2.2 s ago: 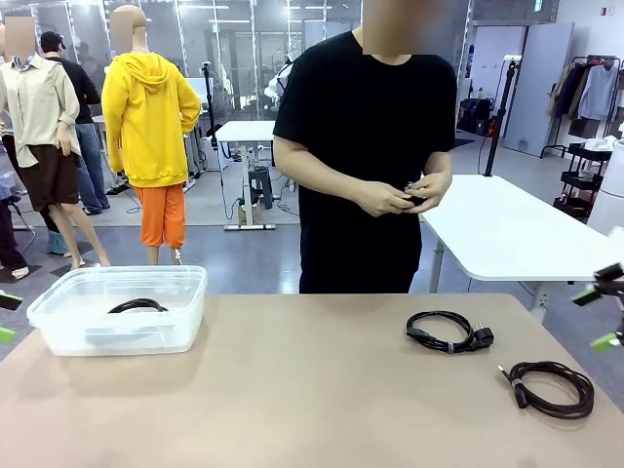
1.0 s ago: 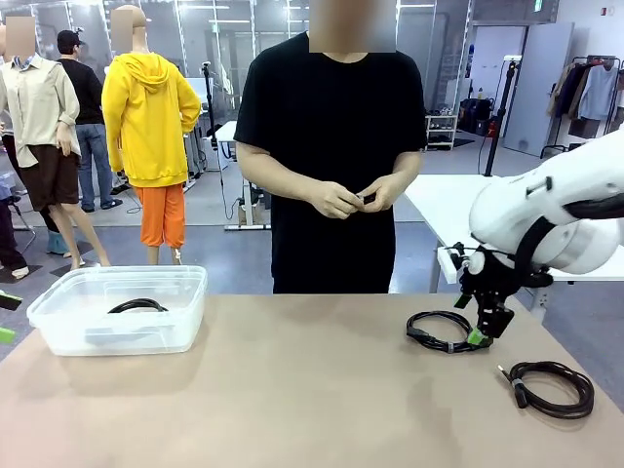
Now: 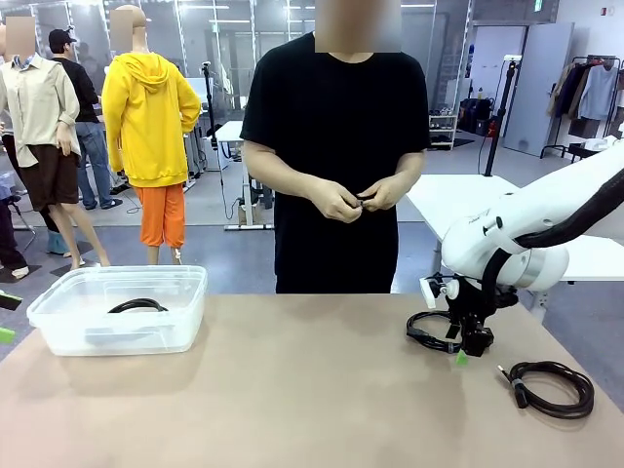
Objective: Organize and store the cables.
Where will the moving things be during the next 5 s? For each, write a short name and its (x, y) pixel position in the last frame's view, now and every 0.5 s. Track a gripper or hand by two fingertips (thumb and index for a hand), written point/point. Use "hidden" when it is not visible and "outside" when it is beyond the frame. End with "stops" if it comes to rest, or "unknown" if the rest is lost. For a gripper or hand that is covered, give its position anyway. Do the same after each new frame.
coiled black power cord: (449, 332) (449, 333) (449, 332) (424, 305) (372, 306) (333, 342) (321, 362) (319, 370) stops
coiled black USB cable: (358, 202) (358, 202) (357, 199) (356, 199) (356, 200) hidden hidden (355, 194) (353, 186) (358, 181) (361, 181)
hand on the left: (359, 202)/(361, 209) (357, 202)/(360, 207) (355, 196)/(359, 202) (355, 197)/(357, 204) (353, 199)/(356, 208) (350, 201)/(354, 210) (348, 195)/(353, 205) (348, 190)/(351, 200) (351, 183)/(354, 190) (356, 179)/(359, 184) (359, 179)/(362, 186)
hand on the right: (360, 195)/(363, 203) (361, 193)/(362, 203) (363, 195)/(361, 203) (360, 197)/(359, 204) (360, 198)/(360, 205) (360, 199)/(359, 206) (361, 193)/(359, 202) (360, 187)/(357, 195) (354, 181)/(357, 188) (357, 176)/(360, 183) (361, 177)/(363, 183)
robot's right gripper: (452, 347)/(457, 360) (452, 352)/(453, 353) (449, 344)/(451, 349) (432, 305)/(434, 310) (376, 305)/(377, 310) (325, 347)/(326, 353) (320, 372)/(321, 380) (325, 368)/(325, 386) (364, 322)/(360, 351) (473, 293)/(472, 321) (579, 309)/(592, 343)

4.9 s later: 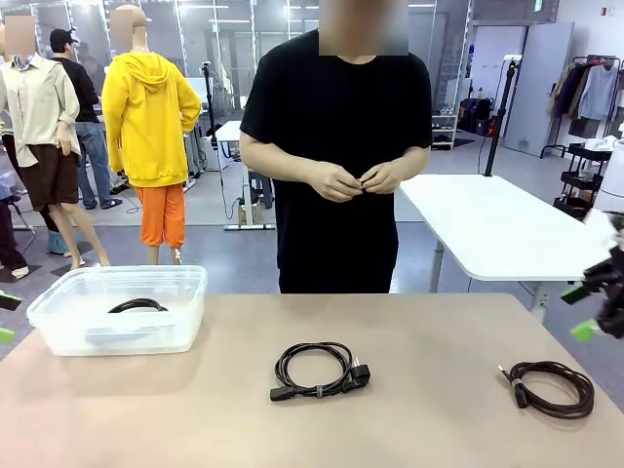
coiled black USB cable: (361, 183) (363, 174) (368, 179) (370, 190) (362, 202) (350, 216) (368, 250) (392, 298) (408, 333) stops
hand on the left: (359, 181)/(362, 187) (362, 172)/(365, 181) (365, 173)/(370, 184) (363, 179)/(371, 193) (357, 200)/(360, 209) (345, 214)/(345, 224) (333, 241)/(332, 257) (289, 264)/(284, 280) (252, 274)/(244, 287) (249, 274)/(242, 288) (232, 278)/(225, 292)
hand on the right: (361, 179)/(363, 185) (364, 169)/(365, 175) (369, 176)/(372, 183) (374, 186)/(373, 194) (363, 197)/(363, 206) (356, 211)/(361, 221) (372, 243)/(382, 252) (392, 287)/(410, 291) (398, 305)/(417, 309) (382, 278)/(391, 289) (369, 254)/(370, 266)
robot's left gripper: (12, 341)/(21, 308) (12, 341)/(21, 308) (30, 338)/(39, 304) (125, 336)/(133, 296) (228, 358)/(235, 320) (276, 364)/(277, 329) (311, 382)/(306, 348) (322, 406)/(315, 371) (322, 395)/(321, 394) (322, 398)/(321, 394) (325, 394)/(324, 387)
robot's right gripper: (564, 303)/(572, 335) (617, 323)/outside stops

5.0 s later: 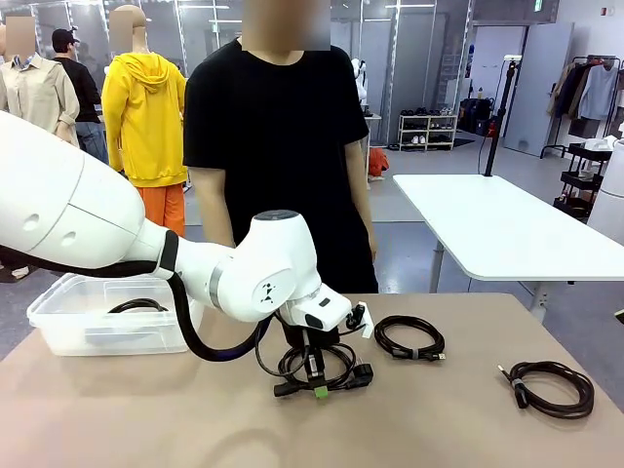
coiled black power cord: (322, 370) (296, 332) (265, 299) (209, 289) (153, 279) (123, 280) (133, 298) (140, 309) stops
hand on the left: (232, 278)/(225, 292) (269, 278)/(264, 292) (294, 279)/(290, 292) (271, 280)/(267, 292) (248, 281)/(245, 293) (234, 282)/(231, 293) (235, 282)/(232, 293) (237, 282)/(234, 293) (241, 282)/(238, 293) stops
hand on the right: (369, 254)/(370, 266) (393, 270)/(397, 281) (407, 284)/(413, 293) (380, 283)/(385, 293) (353, 283)/(358, 293) (337, 283)/(342, 293) (339, 283)/(344, 293) (342, 283)/(347, 293) (345, 283)/(350, 293) stops
robot's left gripper: (325, 394)/(324, 387) (318, 346)/(319, 340) (257, 305)/(261, 298) (162, 267)/(166, 260) (108, 267)/(112, 259) (122, 294)/(125, 288) (126, 321)/(133, 304) (125, 316)/(134, 292) (120, 297)/(130, 267) stops

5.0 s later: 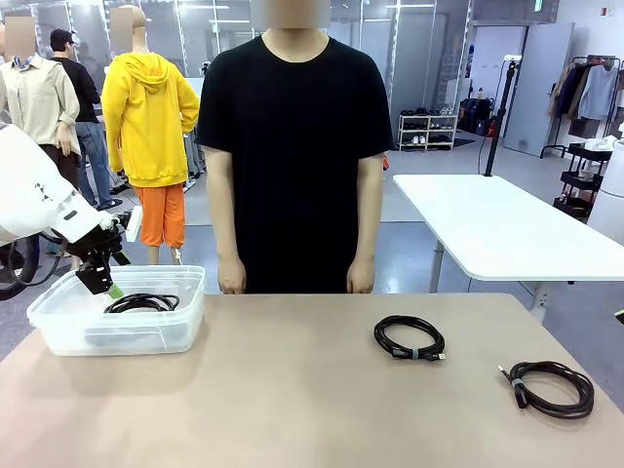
robot's left gripper: (120, 297)/(129, 266) (118, 271)/(125, 242) (64, 246)/(74, 216) outside outside stops
robot's right gripper: (619, 323)/outside (619, 323)/outside (619, 323)/outside (619, 323)/outside (619, 323)/outside (619, 323)/outside (619, 322)/outside (545, 287)/(563, 320) (450, 301)/(461, 331) (420, 322)/(428, 353) (416, 338)/(423, 370)

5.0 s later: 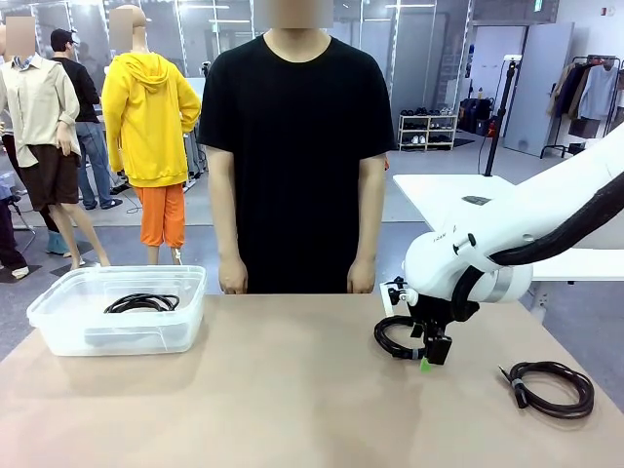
coiled black USB cable: (409, 337) (409, 338) (407, 335) (395, 316) (342, 317) (304, 337) (294, 354) (295, 369) stops
hand on the left: (247, 282)/(244, 292) (247, 282)/(244, 292) (247, 282)/(244, 292) (246, 282)/(243, 292) (246, 282)/(243, 292) (246, 282)/(243, 292) (246, 282)/(243, 292) (246, 282)/(242, 292) (244, 282)/(240, 293) (238, 282)/(234, 293) (232, 282)/(229, 293)
hand on the right: (348, 283)/(353, 292) (349, 283)/(353, 292) (349, 283)/(353, 292) (348, 283)/(353, 292) (348, 283)/(353, 292) (348, 283)/(353, 292) (348, 283)/(353, 292) (348, 283)/(353, 292) (346, 283)/(351, 292) (341, 283)/(346, 292) (335, 283)/(340, 292)
robot's right gripper: (416, 338)/(423, 370) (414, 354)/(416, 363) (414, 355)/(415, 361) (399, 331)/(400, 335) (338, 325)/(338, 330) (298, 354)/(297, 358) (293, 364)/(291, 377) (297, 353)/(293, 376) (334, 315)/(325, 342) (423, 286)/(418, 310) (552, 279)/(556, 304)

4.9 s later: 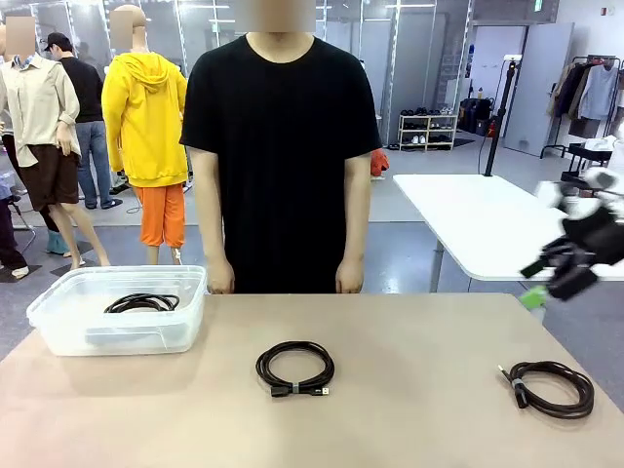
hand on the left: (233, 282)/(230, 293) (227, 282)/(224, 293) (230, 282)/(227, 293) (239, 282)/(235, 293) (246, 282)/(243, 292) (251, 282)/(247, 293) stops
hand on the right: (337, 283)/(342, 292) (331, 283)/(336, 292) (333, 283)/(338, 292) (341, 283)/(346, 292) (347, 283)/(352, 292) (353, 283)/(358, 292) stops
robot's left gripper: outside outside outside (55, 352)/(82, 309) (136, 362)/(160, 320) (215, 362)/(231, 326) (267, 377)/(272, 341) (288, 395)/(291, 360) (294, 410)/(296, 380) (298, 401)/(300, 380) (302, 391)/(302, 385)
robot's right gripper: (523, 278)/(524, 302) (622, 296)/outside outside outside stops

